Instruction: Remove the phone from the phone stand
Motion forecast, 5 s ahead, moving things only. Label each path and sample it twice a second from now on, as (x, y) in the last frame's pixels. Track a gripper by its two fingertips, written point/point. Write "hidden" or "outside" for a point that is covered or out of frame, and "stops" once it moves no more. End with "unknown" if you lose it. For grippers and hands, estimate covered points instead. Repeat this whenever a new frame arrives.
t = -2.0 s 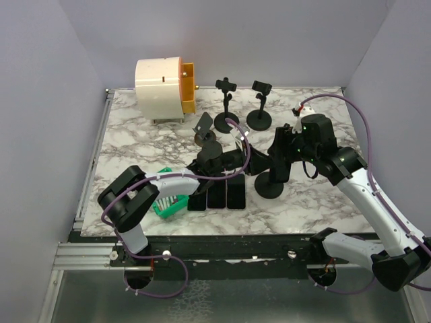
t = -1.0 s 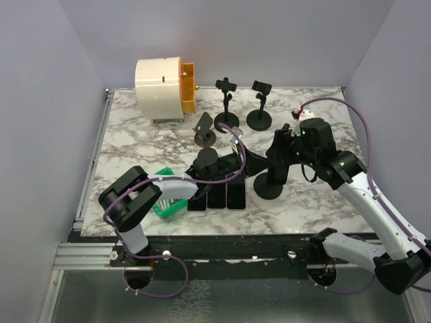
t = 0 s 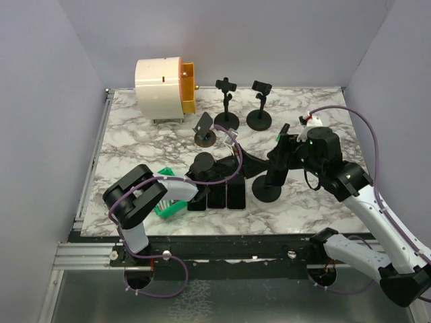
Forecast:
black phone: (277, 168) (278, 169) (279, 169) (280, 171) (277, 173) (276, 170) (279, 160) (278, 152) (277, 143) stops
robot's left gripper: (268, 161)/(269, 163) (269, 162)/(270, 164) (269, 163)/(270, 165) (270, 166)/(271, 168) (269, 162)/(269, 163) (272, 164)/(274, 167) (262, 156)/(269, 166) (231, 135)/(247, 151) (257, 136)/(274, 155) (265, 143)/(276, 156) (269, 149)/(273, 154)
robot's right gripper: (271, 154)/(290, 153) (271, 155)/(289, 154) (270, 157)/(288, 154) (271, 161)/(288, 156) (267, 167)/(281, 159) (268, 158)/(281, 148) (276, 148)/(289, 137) (275, 135)/(291, 130) (272, 129)/(289, 127) stops

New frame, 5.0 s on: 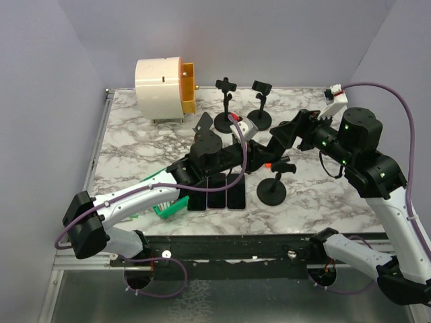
black phone: (277, 143) (278, 144) (270, 143) (261, 141) (236, 150) (227, 155) (225, 157) (222, 157) (216, 155) stops
black phone stand with round base: (275, 185) (275, 185) (275, 185) (275, 185) (275, 185) (275, 185) (275, 184) (272, 170) (263, 150) (256, 139) (255, 138)
robot's left gripper: (270, 149)/(273, 154) (273, 153)/(274, 154) (272, 155)/(272, 156) (255, 154)/(256, 154) (229, 166)/(229, 166) (223, 170)/(223, 170) (222, 170)/(223, 170) (221, 170)/(221, 170) (215, 168)/(216, 168) stops
robot's right gripper: (273, 129)/(289, 128) (273, 131)/(290, 129) (274, 133)/(293, 130) (285, 146)/(306, 138) (293, 170)/(308, 170) (290, 168)/(299, 169) (292, 168)/(295, 168) (297, 153)/(297, 153) (282, 127)/(282, 127) (272, 120)/(273, 120) (271, 116)/(271, 116)

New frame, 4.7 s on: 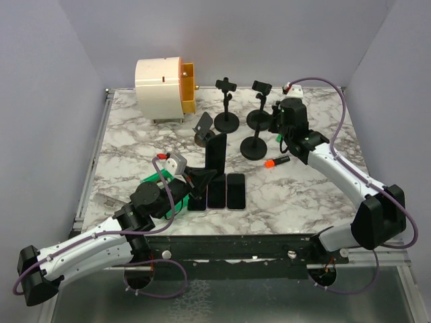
black phone: (215, 155) (216, 156) (220, 159) (229, 166) (238, 172) (242, 173) (244, 172) (249, 165) (258, 173) (264, 192) (261, 190)
robot's left gripper: (215, 169)/(215, 169) (215, 170)/(215, 170) (217, 173)/(217, 173) (226, 182)/(226, 182) (235, 187)/(236, 188) (240, 185)/(240, 186) (241, 184)/(241, 185) (233, 170)/(239, 185) (185, 148)/(206, 158) (190, 147)/(214, 158) (191, 151)/(214, 162)
robot's right gripper: (272, 118)/(272, 118) (268, 115)/(273, 116) (269, 111)/(288, 114) (265, 161)/(278, 151) (255, 178)/(252, 166) (255, 179)/(250, 169) (246, 174)/(244, 170) (245, 172)/(244, 172) (258, 173)/(259, 173) (263, 194)/(264, 194) (261, 191)/(261, 191)

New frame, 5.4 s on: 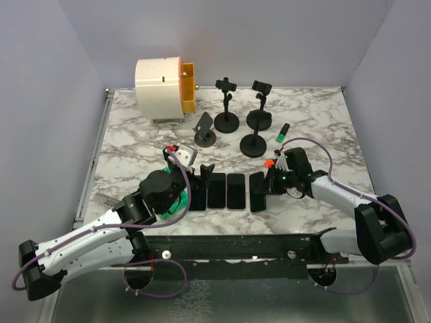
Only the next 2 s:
robot's right gripper: (257, 192)/(258, 192) (256, 191)/(259, 192) (256, 191)/(264, 193) (256, 191)/(267, 194) (259, 191)/(271, 194)

